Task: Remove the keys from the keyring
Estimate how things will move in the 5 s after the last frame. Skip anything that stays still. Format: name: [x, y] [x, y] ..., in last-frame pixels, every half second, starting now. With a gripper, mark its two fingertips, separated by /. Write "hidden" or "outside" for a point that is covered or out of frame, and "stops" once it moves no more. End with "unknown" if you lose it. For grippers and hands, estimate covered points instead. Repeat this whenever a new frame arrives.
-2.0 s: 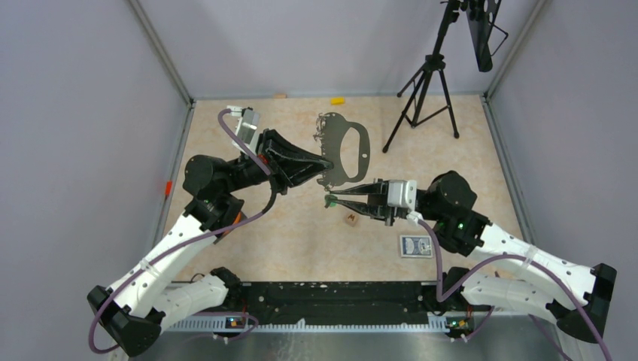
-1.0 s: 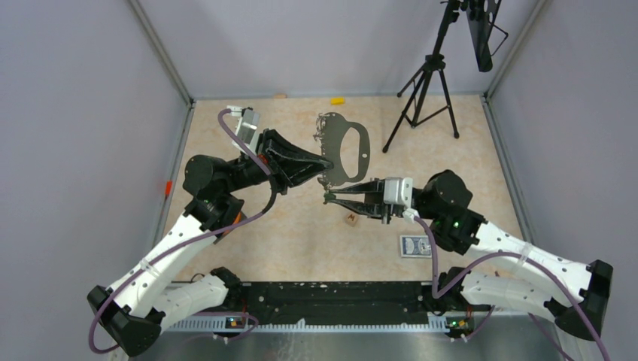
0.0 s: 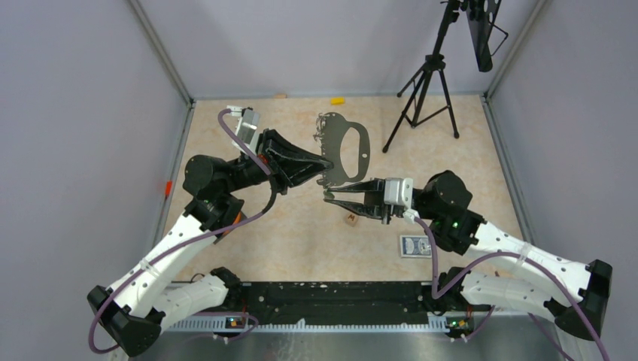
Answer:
robot's right gripper: [326, 199]/[326, 192] [325, 199]/[326, 193] [326, 197]/[326, 194] [326, 195]/[326, 195] [329, 196]/[329, 196] [332, 195]/[332, 195] [329, 191]/[329, 191] [327, 186]/[327, 186] [324, 180]/[324, 180] [330, 194]/[332, 185] [333, 200]/[335, 189]

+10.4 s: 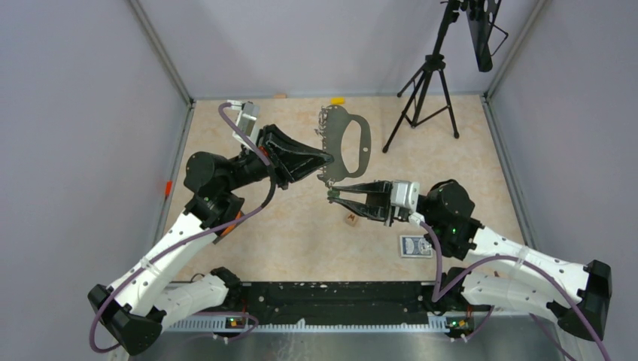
metal keyring plate with handle: [345, 144] [345, 144] [345, 145] [345, 144] [347, 142] [345, 135] [344, 129] stops
green key tag: [333, 194] [330, 194] [328, 194] [329, 194] [336, 183] [334, 177] [331, 172] hidden hidden [335, 169] [333, 172]
small silver key: [332, 196] [329, 196] [327, 196] [326, 196] [328, 186] [325, 176] [322, 169] [322, 167] stops
robot's left gripper: [333, 155]/[333, 155] [333, 156]/[333, 156] [333, 156]/[333, 156] [333, 157]/[333, 157] [335, 154]/[335, 154] [334, 146]/[334, 146] [334, 141]/[334, 141] stops
robot's right gripper: [329, 195]/[330, 189] [329, 195]/[330, 189] [326, 196]/[327, 190] [327, 192]/[327, 192] [328, 189]/[328, 189] [331, 186]/[331, 186] [325, 177]/[325, 177] [321, 174]/[321, 174] [325, 170]/[325, 170] [331, 175]/[331, 175] [339, 177]/[339, 177]

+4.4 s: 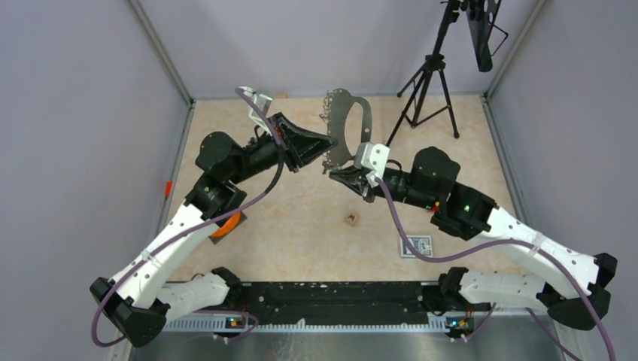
green key tag: [335, 169] [333, 172] [331, 175] [331, 183] [330, 183] [329, 183] [329, 183] [330, 184] [327, 186] [321, 187] [326, 185]
small silver key: [326, 168] [325, 166] [325, 164] [326, 167] [325, 168] [325, 168] [325, 169] [326, 170] [327, 171] [327, 176] [329, 182]
robot's right gripper: [330, 174]/[330, 174] [338, 177]/[338, 177] [340, 178]/[340, 178] [342, 191]/[345, 180] [335, 187]/[338, 178] [333, 186]/[336, 176] [331, 186]/[334, 177] [331, 183]/[333, 177] [330, 182]/[331, 178] stops

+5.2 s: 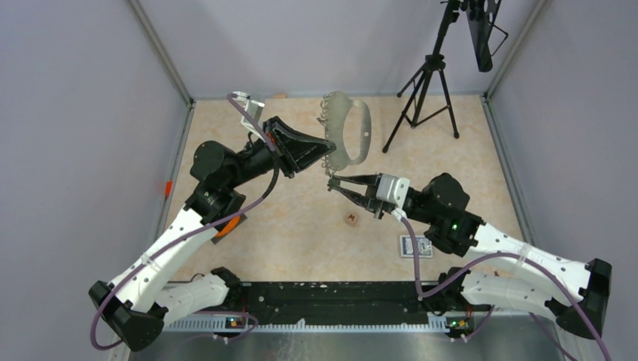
metal keyring plate with handle: [346, 132] [346, 131] [346, 131] [346, 131] [346, 132] [348, 131] [350, 130] [350, 129] [349, 127] [346, 123] [341, 119]
green key tag: [334, 183] [329, 183] [330, 182] [325, 182] [324, 183] [330, 184] [336, 185] [336, 184] [338, 181] [337, 177] [338, 171]
robot's right gripper: [329, 182]/[330, 178] [330, 180]/[332, 175] [329, 181]/[331, 177] [327, 183]/[328, 178] [327, 181]/[327, 180] [326, 179]/[326, 179] [331, 178]/[331, 178] [329, 173]/[329, 173] [330, 171]/[330, 171] [331, 165]/[331, 165] [333, 160]/[333, 160]

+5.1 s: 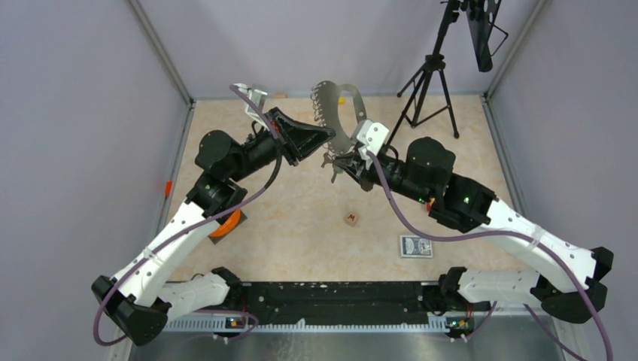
metal keyring plate with handle: [339, 119] [335, 120] [336, 122] [337, 126] [339, 134] [342, 144] stops
green key tag: [338, 170] [337, 159] [337, 162] [337, 183] [341, 189] [339, 199] [340, 196] [338, 202] [337, 203] [344, 193] [341, 192]
small silver key: [334, 176] [330, 162] [330, 165] [329, 167] [330, 175] [331, 185] [332, 186] [331, 187] [331, 187] [330, 186] [326, 185]
robot's left gripper: [335, 131]/[335, 131] [334, 132]/[334, 132] [335, 134]/[335, 134] [334, 139]/[334, 139] [335, 145]/[335, 145] [337, 156]/[337, 156] stops
robot's right gripper: [335, 158]/[335, 158] [340, 152]/[340, 152] [341, 155]/[341, 155] [348, 177]/[353, 169] [358, 173]/[361, 168] [359, 173]/[361, 169] [346, 181]/[347, 177] [341, 188]/[342, 182] [339, 192]/[341, 185] [354, 189]/[361, 171] [352, 177]/[362, 155]

